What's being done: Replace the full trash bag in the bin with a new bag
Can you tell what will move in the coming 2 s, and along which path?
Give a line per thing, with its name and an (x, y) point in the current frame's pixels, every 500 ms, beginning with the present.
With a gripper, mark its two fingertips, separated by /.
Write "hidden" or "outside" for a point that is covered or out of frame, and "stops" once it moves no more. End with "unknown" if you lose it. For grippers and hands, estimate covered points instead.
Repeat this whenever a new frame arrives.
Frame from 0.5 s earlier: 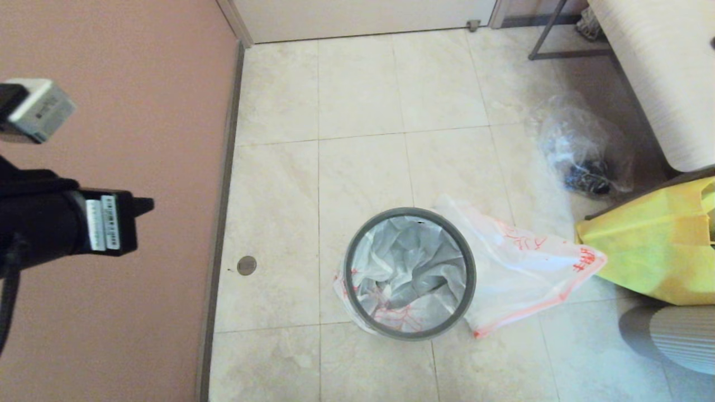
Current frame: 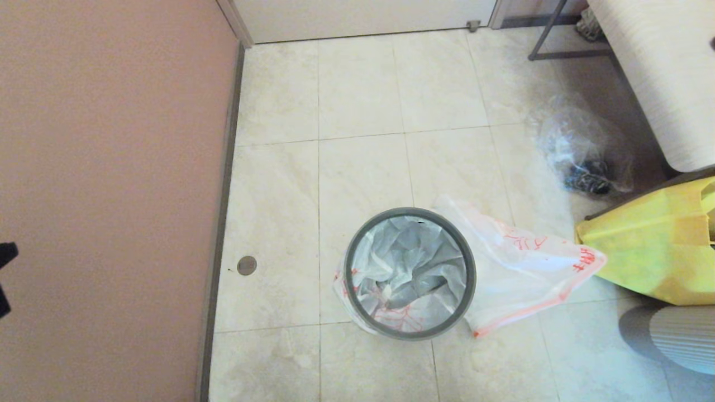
robot's left gripper: (5, 249)/(7, 249) outside outside outside outside

